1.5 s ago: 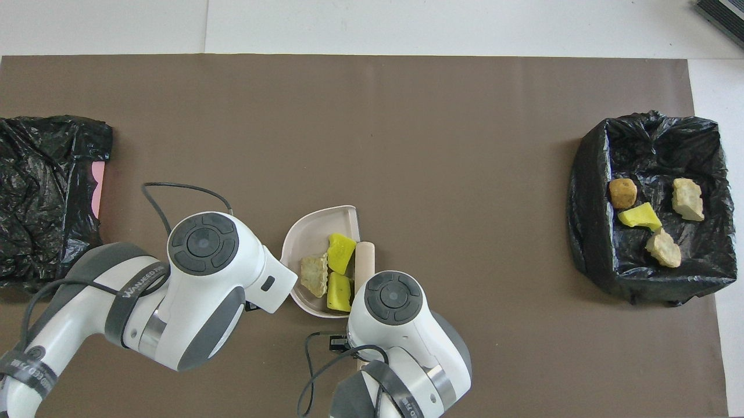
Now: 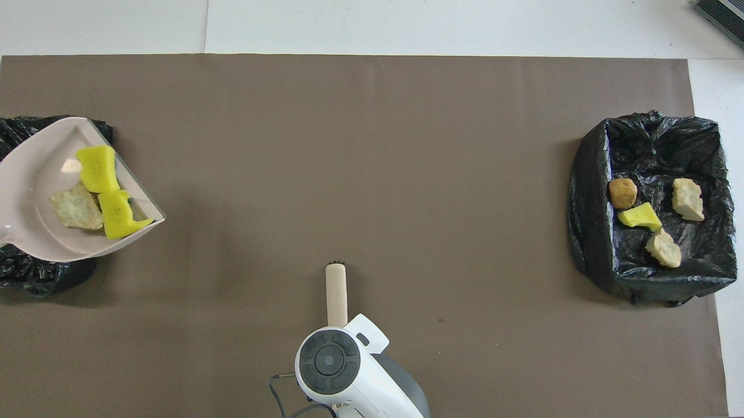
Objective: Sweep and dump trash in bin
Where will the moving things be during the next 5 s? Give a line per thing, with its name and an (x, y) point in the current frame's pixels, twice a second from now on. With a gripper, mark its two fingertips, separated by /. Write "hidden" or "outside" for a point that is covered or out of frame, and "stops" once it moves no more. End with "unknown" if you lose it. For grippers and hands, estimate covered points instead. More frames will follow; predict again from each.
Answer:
beige dustpan: (63, 193) (23, 205) (1, 216) (1, 235) hidden (1, 209) (38, 185) (112, 163) (254, 164) (337, 173) (353, 185)
beige hand brush: (337, 325) (333, 339) (328, 349) stops
yellow sponge piece: (98, 168) hidden hidden (11, 187) (15, 188) (11, 188) (10, 188) (10, 188) hidden (10, 188) (10, 188)
yellow sponge piece: (121, 216) (44, 220) (3, 226) (24, 229) (41, 224) (42, 223) (42, 223) (42, 223) hidden (42, 223) (42, 223)
beige foam chunk: (77, 208) hidden hidden (6, 211) (8, 216) (5, 220) (5, 221) (5, 221) hidden (5, 221) (5, 221)
robot's left gripper: outside outside outside outside outside outside outside (42, 228)/(22, 217) (234, 229)/(215, 224) (331, 230)/(315, 226) (343, 235)/(328, 231)
robot's right gripper: (349, 379)/(336, 380) (340, 397)/(328, 398) (348, 397)/(320, 399) (371, 373)/(321, 376) (453, 310)/(398, 312) (545, 231)/(489, 241) (654, 191)/(591, 201) (718, 197)/(651, 198) outside/(678, 197) outside/(690, 198) outside/(687, 194)

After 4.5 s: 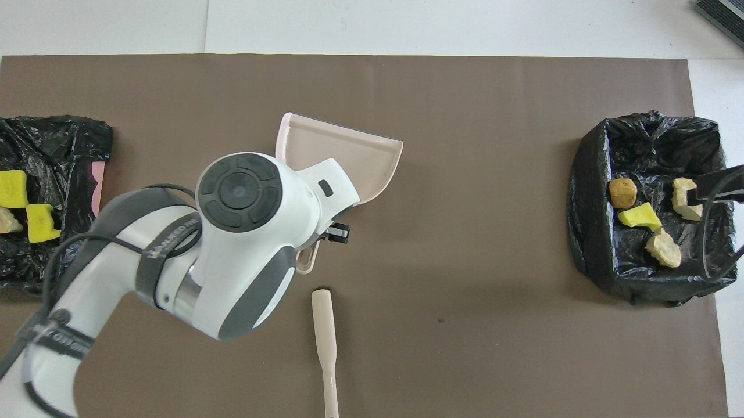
beige dustpan: (335, 172) (353, 183) (357, 196) stops
robot's left gripper: (324, 230)/(308, 226) (342, 234)/(328, 230) (355, 245)/(340, 244) (364, 238)/(325, 236) (315, 223)/(269, 225) (214, 221)/(160, 224) (144, 232)/(87, 235) (64, 241)/(4, 239) (37, 212)/outside (54, 204)/outside (52, 207)/outside
robot's right gripper: outside/(691, 198) outside/(688, 197) (738, 195)/(672, 189) stops

